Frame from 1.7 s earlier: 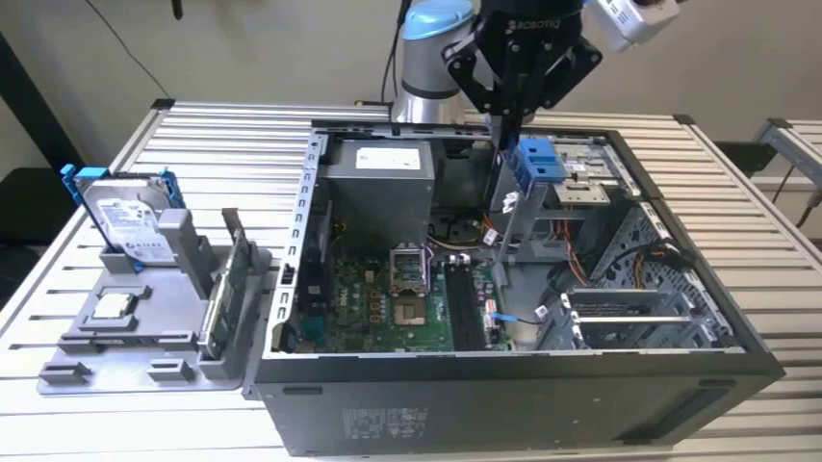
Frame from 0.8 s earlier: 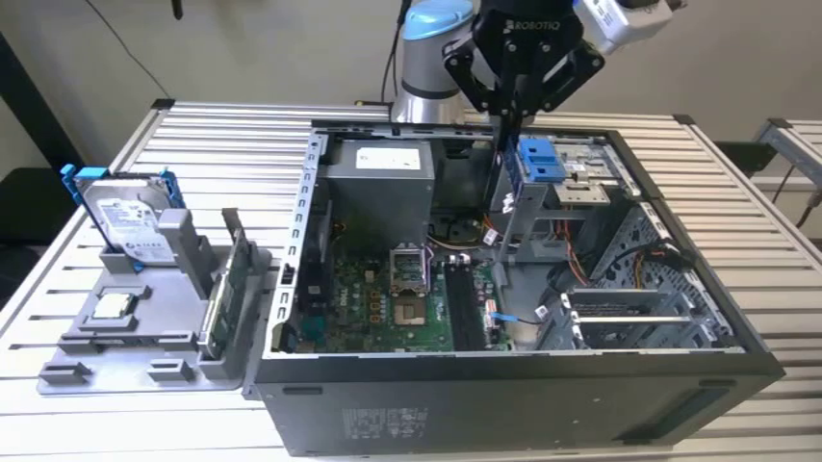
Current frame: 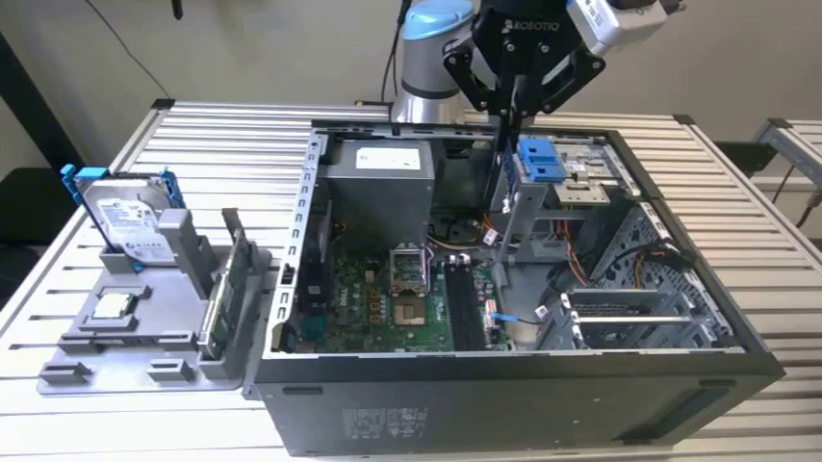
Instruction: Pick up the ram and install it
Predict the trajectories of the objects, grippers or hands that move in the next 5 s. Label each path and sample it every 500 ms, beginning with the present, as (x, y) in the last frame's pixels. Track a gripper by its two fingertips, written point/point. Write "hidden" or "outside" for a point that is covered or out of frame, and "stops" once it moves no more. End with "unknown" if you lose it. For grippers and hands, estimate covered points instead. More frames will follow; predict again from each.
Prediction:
RAM stick: (507, 163) (509, 164) (511, 166) (512, 167) (514, 168) (514, 172) (513, 177) (512, 183) (511, 186) stops
gripper: (505, 148)/(501, 148) (505, 148)/(501, 148) (505, 148)/(501, 148) (504, 150)/(500, 150) (509, 152)/(505, 152) (510, 155)/(506, 155) (510, 160)/(505, 160) (508, 165)/(504, 165) stops

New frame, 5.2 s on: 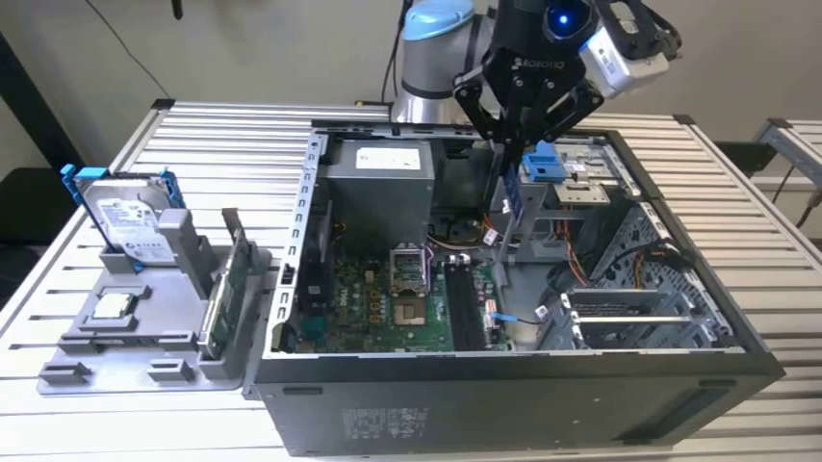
RAM stick: (510, 190) (509, 195) (509, 199) (507, 203) (507, 207) (506, 210) (505, 216) (504, 220) (504, 224) stops
gripper: (507, 172)/(503, 172) (506, 176)/(502, 176) (506, 180)/(502, 180) (505, 184)/(501, 184) (504, 188)/(499, 188) (502, 192)/(498, 192) (501, 197)/(497, 197) (500, 201)/(496, 201) (500, 205)/(496, 205) stops

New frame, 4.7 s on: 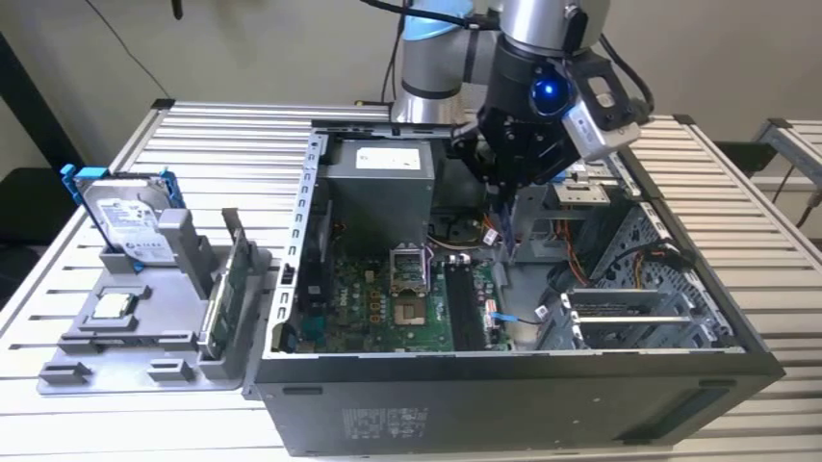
RAM stick: (505, 227) (505, 230) (505, 233) (505, 235) (504, 238) (503, 241) (501, 245) (500, 249) (499, 253) (498, 257) (497, 261)
gripper: (502, 208)/(499, 208) (503, 211)/(499, 211) (503, 213)/(499, 213) (502, 217)/(498, 217) (501, 220)/(497, 220) (500, 223)/(496, 223) (499, 226)/(495, 226) (498, 230)/(494, 230) (496, 235)/(492, 235) (495, 241)/(492, 241) (496, 245)/(492, 245)

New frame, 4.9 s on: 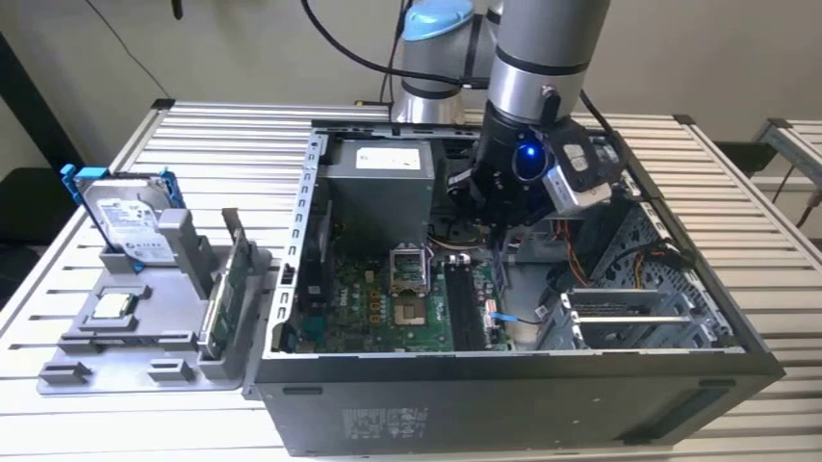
RAM stick: (497, 261) (496, 265) (495, 269) (495, 273) (493, 279) (492, 284) (491, 287) (491, 289) (490, 291) stops
gripper: (495, 244)/(492, 244) (495, 249)/(492, 249) (494, 253)/(491, 253) (494, 258)/(490, 258) (493, 263)/(489, 263) (492, 269)/(488, 269) (490, 274)/(487, 274) (490, 275)/(487, 275) (490, 276)/(487, 276) (489, 282)/(486, 282) (485, 284)/(482, 284)

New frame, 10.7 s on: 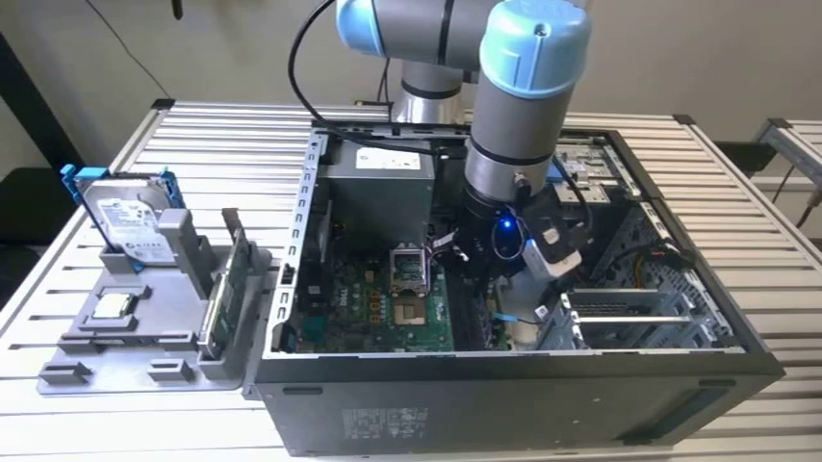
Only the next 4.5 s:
gripper: (480, 291)/(477, 292) (480, 291)/(476, 291) (478, 291)/(475, 291) (478, 292)/(474, 292) (477, 293)/(474, 293) (477, 293)/(474, 293) (482, 293)/(470, 293) (486, 283)/(471, 284) (489, 271)/(474, 272) (490, 268)/(475, 269)

